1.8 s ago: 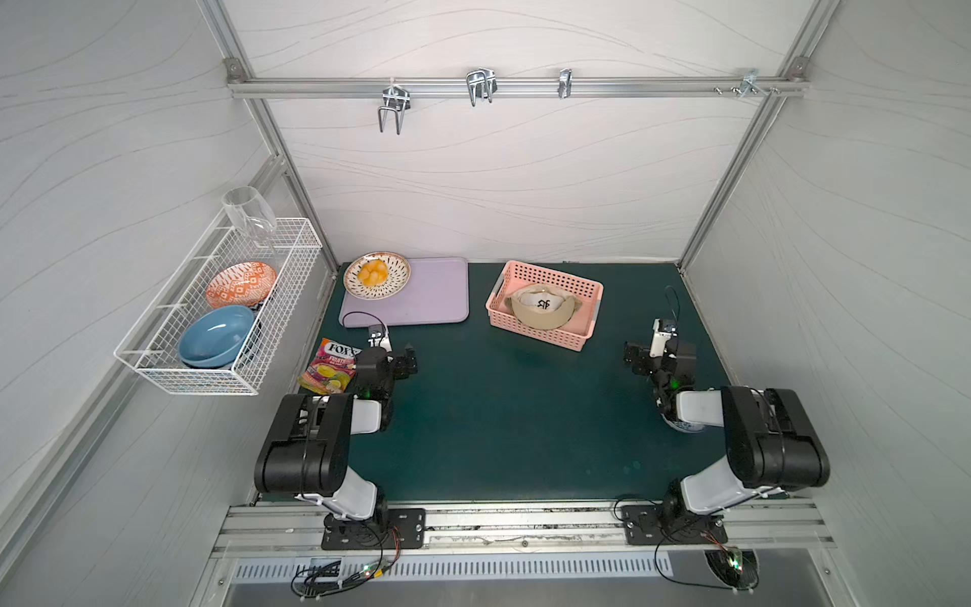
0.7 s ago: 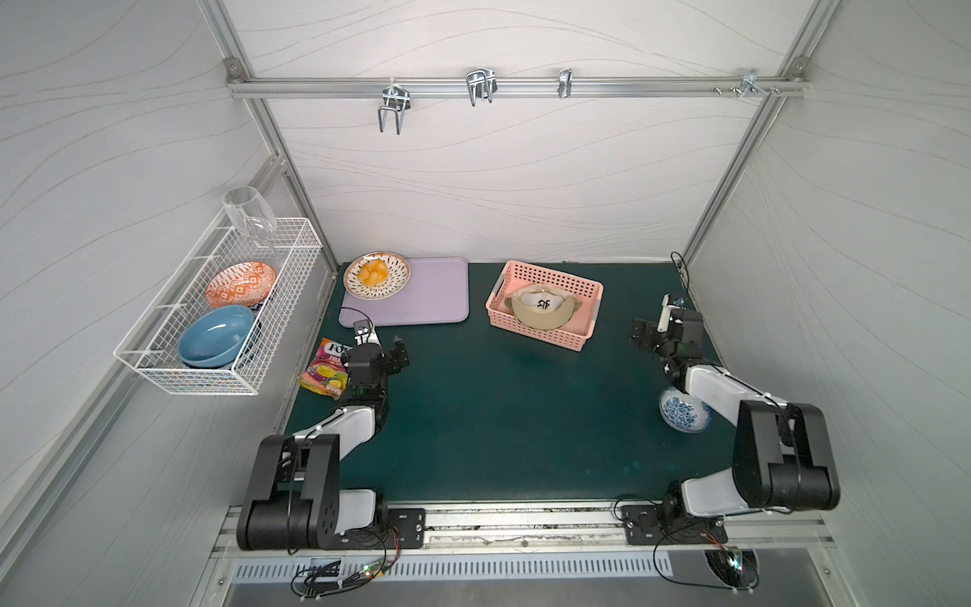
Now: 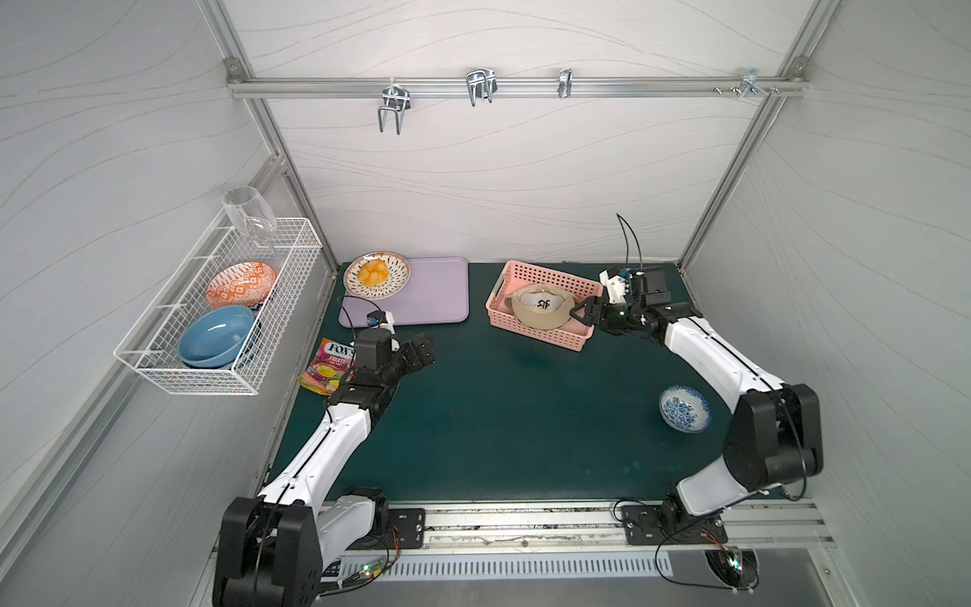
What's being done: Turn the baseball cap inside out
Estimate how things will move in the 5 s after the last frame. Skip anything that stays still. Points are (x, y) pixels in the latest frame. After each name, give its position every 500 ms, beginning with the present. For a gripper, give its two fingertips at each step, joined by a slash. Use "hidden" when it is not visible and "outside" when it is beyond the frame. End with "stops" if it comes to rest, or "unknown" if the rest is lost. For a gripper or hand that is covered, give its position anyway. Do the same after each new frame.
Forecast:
beige baseball cap: (543, 307) (543, 307) (542, 306) (542, 296) (544, 277) (537, 295) (535, 316) (532, 333) (516, 351) (517, 367) (520, 366)
left gripper: (407, 337)/(431, 341) (421, 338)/(438, 346) (438, 339)/(450, 348) (461, 331)/(474, 345) (514, 316)/(536, 351) (541, 320)/(558, 351) (545, 321)/(556, 340) (531, 329)/(538, 338) (503, 343)/(509, 347) (497, 355)/(501, 358) (499, 355)/(503, 358)
right gripper: (570, 313)/(589, 299) (565, 311)/(580, 296) (564, 306)/(574, 295) (568, 293)/(572, 288) (576, 278)/(578, 273) (570, 296)/(572, 291) (562, 307)/(565, 302) (562, 320)/(568, 314) (544, 360)/(552, 351) (517, 370)/(522, 363) (522, 369)/(525, 364)

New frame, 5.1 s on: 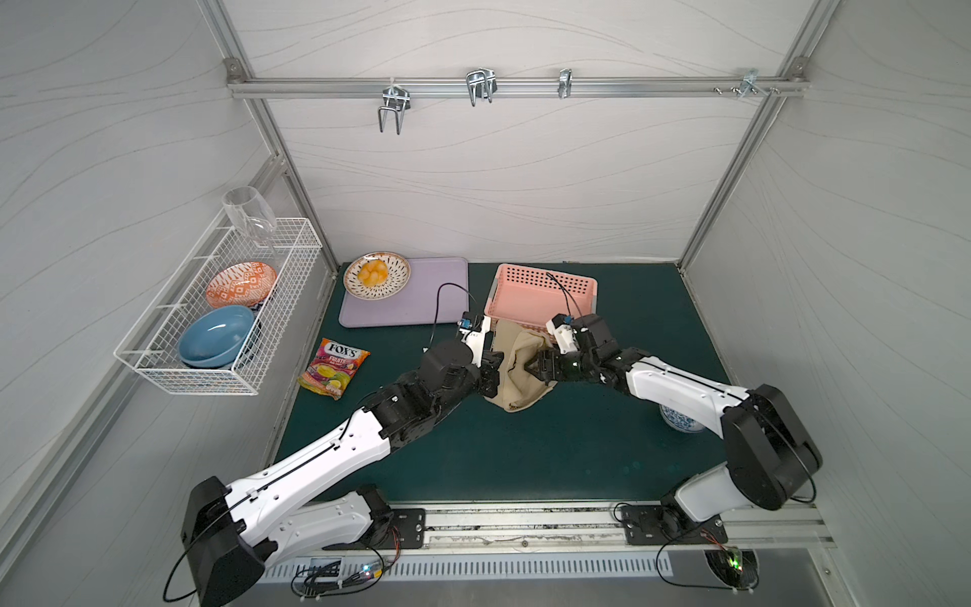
beige baseball cap: (520, 366) (523, 364) (526, 361) (517, 364) (532, 364) (512, 371) (505, 370) (514, 366) (517, 363) (522, 351) (522, 340)
left gripper: (499, 355)/(504, 358) (504, 351)/(507, 354) (507, 346)/(508, 351) (484, 351)/(487, 355) (495, 349)/(498, 354) (481, 354)/(484, 358) (476, 355)/(479, 358) (484, 351)/(487, 354) (482, 349)/(484, 352) (478, 339)/(481, 342) (478, 331)/(481, 334)
right gripper: (523, 369)/(526, 364) (525, 367)/(526, 363) (532, 363)/(536, 358) (542, 366)/(543, 361) (557, 366)/(558, 361) (563, 368)/(570, 359) (570, 376)/(577, 361) (557, 373)/(563, 354) (557, 372)/(561, 346) (564, 349)/(566, 338) (560, 331)/(561, 327)

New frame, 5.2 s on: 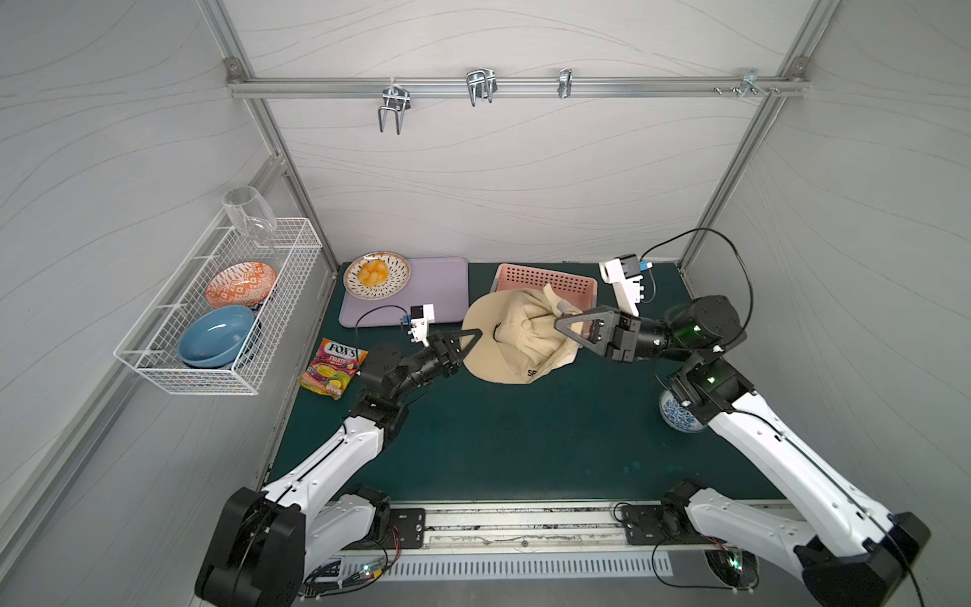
beige baseball cap: (520, 335) (520, 329) (510, 340) (490, 332) (473, 331) (475, 346) (481, 346) (482, 344) (478, 339) (485, 331) (478, 338)
left gripper: (479, 329)/(482, 332) (492, 325)/(495, 328) (463, 332)/(466, 335) (454, 329)/(457, 332) (437, 326)/(440, 329) (435, 340)/(437, 344) (444, 339)/(445, 344) (445, 341)/(446, 346) (434, 349)/(435, 353) stops
right gripper: (554, 326)/(555, 322) (532, 325)/(534, 320) (563, 323)/(564, 319) (551, 357)/(560, 349) (538, 399)/(550, 373) (520, 410)/(526, 367) (517, 392)/(519, 357) (516, 373)/(520, 344) (515, 350)/(520, 334) (524, 341)/(530, 333) (531, 350)/(542, 331)

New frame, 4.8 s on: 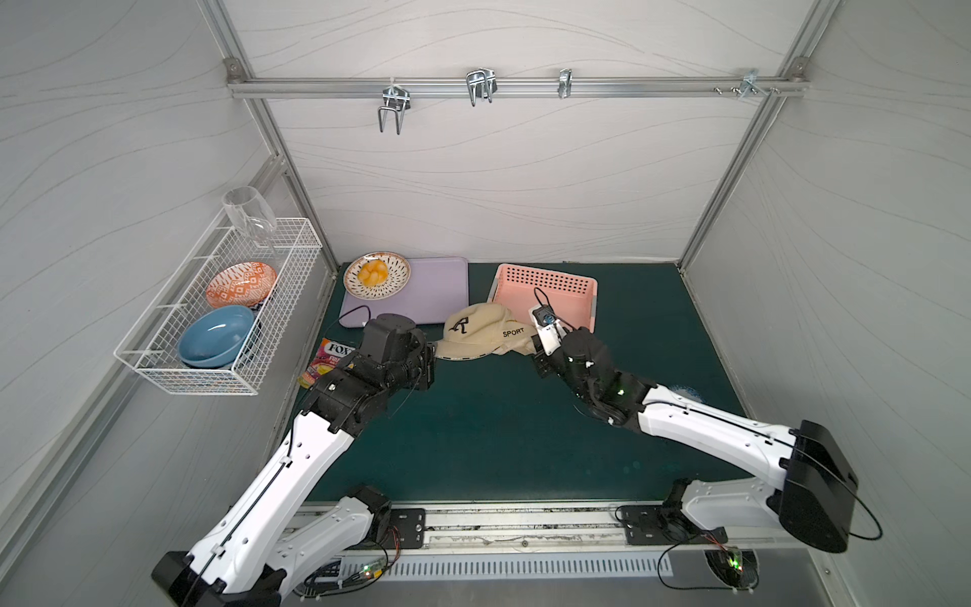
beige baseball cap: (485, 332) (468, 346) (474, 354) (482, 370) (517, 359) (534, 365) (521, 354) (495, 340) (487, 353) (487, 358) (501, 349)
left gripper: (434, 346)/(435, 351) (430, 338)/(432, 343) (444, 341)/(445, 345) (451, 347)/(453, 352) (480, 338)/(481, 342) (503, 339)/(505, 344) (493, 329)/(494, 333) (458, 324)/(461, 329) (446, 336)/(450, 340) (446, 338)/(449, 343) (464, 325)/(467, 329)
right gripper: (532, 340)/(537, 334) (529, 364)/(550, 326) (483, 385)/(503, 349) (480, 398)/(490, 353) (528, 356)/(533, 335) (554, 342)/(556, 338) (554, 358)/(559, 347) (531, 395)/(546, 369) (509, 392)/(523, 364) (507, 385)/(517, 365) (515, 393)/(526, 372)

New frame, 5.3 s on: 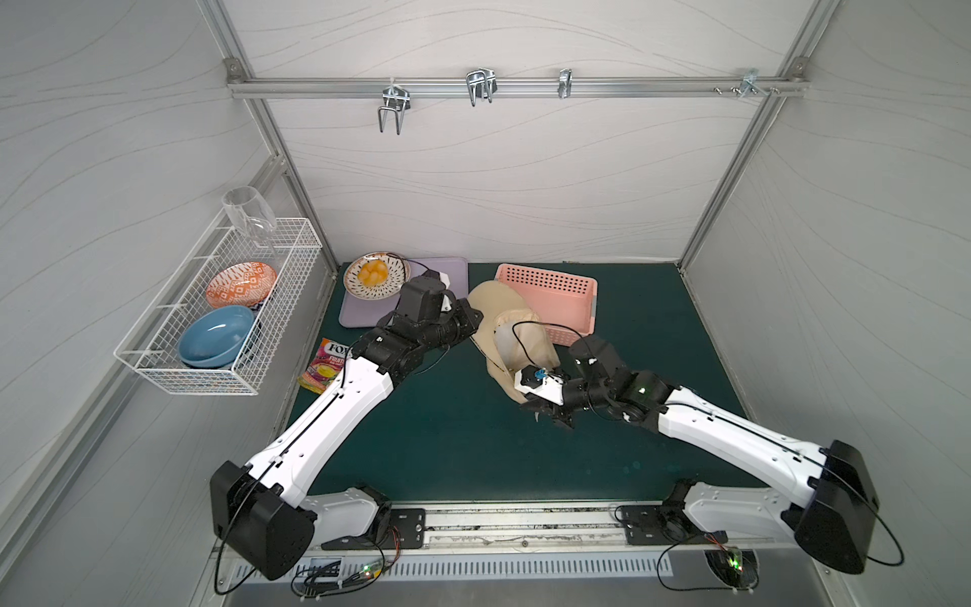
beige baseball cap: (513, 340) (514, 331) (522, 326) (519, 322) (523, 325) (523, 327) (518, 335) (512, 323) (513, 317) (522, 318) (517, 349)
left gripper: (481, 313)/(484, 317) (487, 303)/(489, 308) (498, 299)/(499, 303) (496, 300)/(498, 303) (499, 299)/(501, 304) (500, 302)/(502, 307) (500, 309)/(502, 313) (504, 318)/(508, 323) (513, 330)/(518, 336) (524, 337)/(528, 343) (479, 322)/(511, 363)
right gripper: (522, 401)/(534, 376) (522, 393)/(534, 365) (526, 368)/(539, 352) (523, 355)/(540, 336) (518, 348)/(535, 339) (516, 352)/(534, 339) (554, 330)/(567, 323) (564, 329)/(575, 333) (561, 324)/(568, 342) (557, 327)/(565, 342) (544, 339)/(547, 345)

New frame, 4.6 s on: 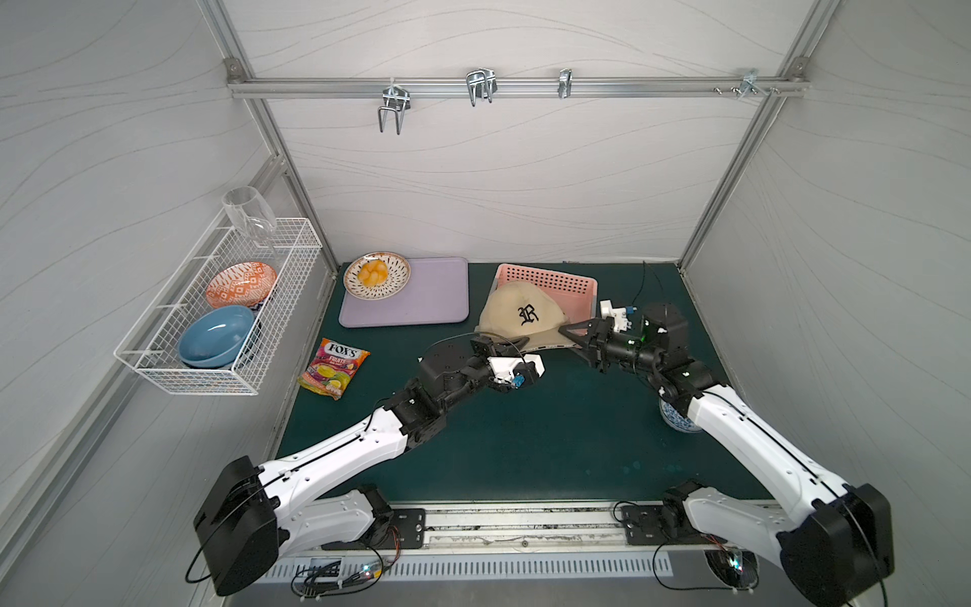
beige baseball cap: (522, 317) (516, 354) (498, 377) (486, 396) (503, 404) stops
left gripper: (525, 338)/(529, 344) (472, 320)/(508, 366) (447, 317)/(488, 342) (428, 316)/(474, 320) (427, 319)/(481, 322) (401, 320)/(456, 320) (367, 342)/(421, 338) (359, 352)/(412, 348) (364, 352)/(416, 350) (366, 347)/(417, 345) (366, 344)/(417, 342)
right gripper: (557, 329)/(564, 343) (543, 341)/(544, 346) (525, 360)/(527, 365) (516, 379)/(517, 383) (539, 388)/(543, 390) (578, 369)/(594, 358) (627, 353)/(665, 346) (639, 349)/(686, 345) (630, 348)/(678, 349) (627, 342)/(676, 345) (628, 339)/(677, 341)

